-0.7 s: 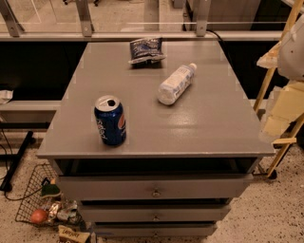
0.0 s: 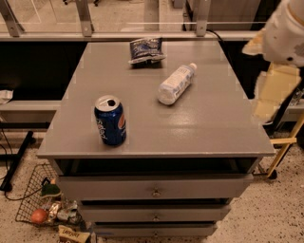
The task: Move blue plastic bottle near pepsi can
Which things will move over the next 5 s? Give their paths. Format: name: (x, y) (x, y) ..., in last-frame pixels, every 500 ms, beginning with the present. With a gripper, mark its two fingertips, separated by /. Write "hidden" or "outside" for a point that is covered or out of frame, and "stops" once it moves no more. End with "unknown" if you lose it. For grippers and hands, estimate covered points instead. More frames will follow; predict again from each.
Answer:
clear plastic bottle with blue-white label: (177, 84) (177, 84) (177, 84) (177, 84) (177, 84) (177, 84) (178, 83) (181, 81) (183, 79) (176, 71) (175, 72)
robot gripper with yellow fingers: (258, 121)/(244, 51) (234, 96)/(208, 38) (218, 90)/(190, 41) (208, 94)/(183, 51) (201, 100)/(179, 60) (195, 100)/(175, 65) (191, 97)/(175, 70) (189, 93)/(178, 71) (187, 90)/(181, 73) (177, 84)/(175, 66) (175, 85)/(173, 67)

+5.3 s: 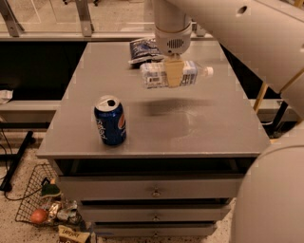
clear plastic bottle with blue-white label: (174, 74) (166, 84) (156, 92) (150, 99) (144, 105) (146, 107) (145, 106) stops
robot gripper with yellow fingers: (174, 87)/(172, 69) (164, 96)/(162, 79) (155, 104)/(153, 87) (150, 111)/(148, 93) (144, 117)/(143, 99) (145, 119)/(143, 101) (145, 119)/(143, 100) (145, 119)/(143, 98) (145, 126)/(142, 88) (153, 119)/(152, 79) (162, 112)/(163, 71)

